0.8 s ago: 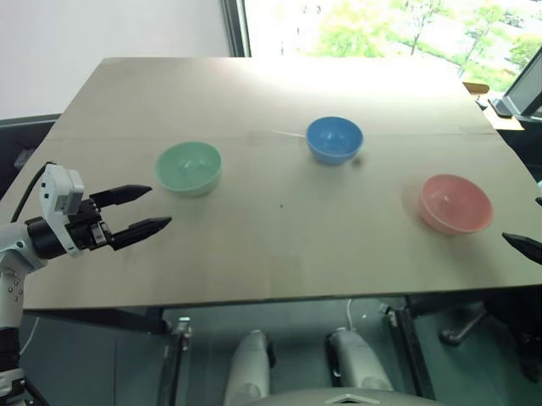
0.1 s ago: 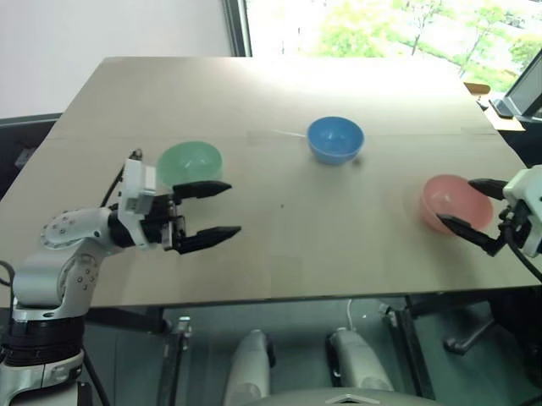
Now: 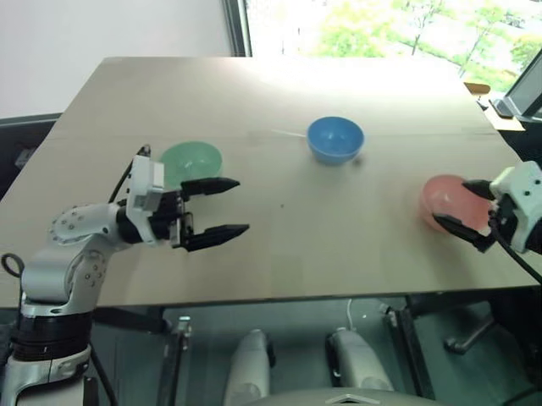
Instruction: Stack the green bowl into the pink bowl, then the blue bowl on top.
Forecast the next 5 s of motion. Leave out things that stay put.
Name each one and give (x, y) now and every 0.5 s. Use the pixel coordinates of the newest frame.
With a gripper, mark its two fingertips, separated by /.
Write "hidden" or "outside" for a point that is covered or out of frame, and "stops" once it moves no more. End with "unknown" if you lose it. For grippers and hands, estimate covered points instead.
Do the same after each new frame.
pink bowl: (456, 205) (456, 202) (451, 197) (403, 194) (355, 191) (327, 189) stops
green bowl: (189, 169) (189, 169) (189, 169) (191, 168) (193, 167) (203, 165) (247, 155) (291, 144) (325, 149) (332, 161) (329, 169)
blue bowl: (335, 140) (335, 140) (335, 140) (336, 140) (338, 140) (340, 140) stops
left gripper: (240, 183)/(250, 226) (250, 189)/(259, 233) (256, 195)/(266, 238) (231, 184)/(247, 220) (206, 174)/(228, 202) (203, 172)/(223, 192) (244, 173)/(256, 187) (284, 174)/(290, 181) (310, 180)/(313, 186) (311, 188)/(313, 194) (307, 193)/(307, 199)
right gripper: (462, 184)/(432, 214) (447, 198)/(429, 214) (430, 207)/(422, 212) (396, 191)/(383, 208) (361, 174)/(344, 204) (348, 162)/(327, 202) (375, 171)/(350, 209) (402, 181)/(374, 215) (435, 196)/(402, 230) (452, 202)/(418, 238) (459, 197)/(425, 233)

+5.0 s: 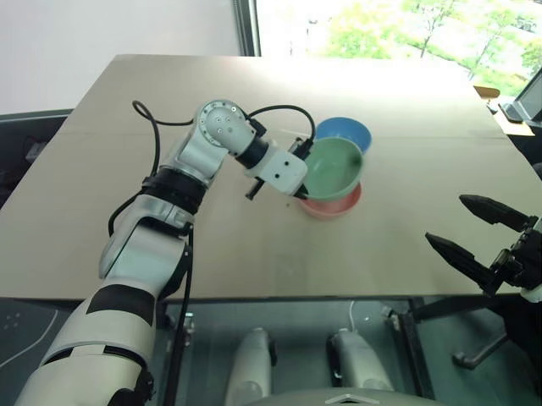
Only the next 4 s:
green bowl: (329, 169) (333, 171) (322, 181) (321, 185) (321, 185) (319, 185) (321, 185) (326, 185) (327, 180)
blue bowl: (343, 141) (343, 141) (334, 141) (334, 139) (334, 138) (343, 131) (346, 120) (337, 155) (329, 176)
left gripper: (307, 193)/(307, 199) (311, 195)/(311, 200) (301, 167)/(303, 192) (277, 168)/(287, 197) (245, 182)/(263, 209) (232, 181)/(253, 207) (226, 179)/(248, 202) (227, 178)/(247, 201) (232, 176)/(252, 200)
right gripper: (459, 197)/(425, 233) (458, 184)/(423, 222) (432, 164)/(404, 200) (389, 145)/(375, 181) (355, 143)/(353, 165) (350, 150)/(351, 159) (352, 149)/(349, 156) (351, 149)/(346, 180) (369, 145)/(357, 189)

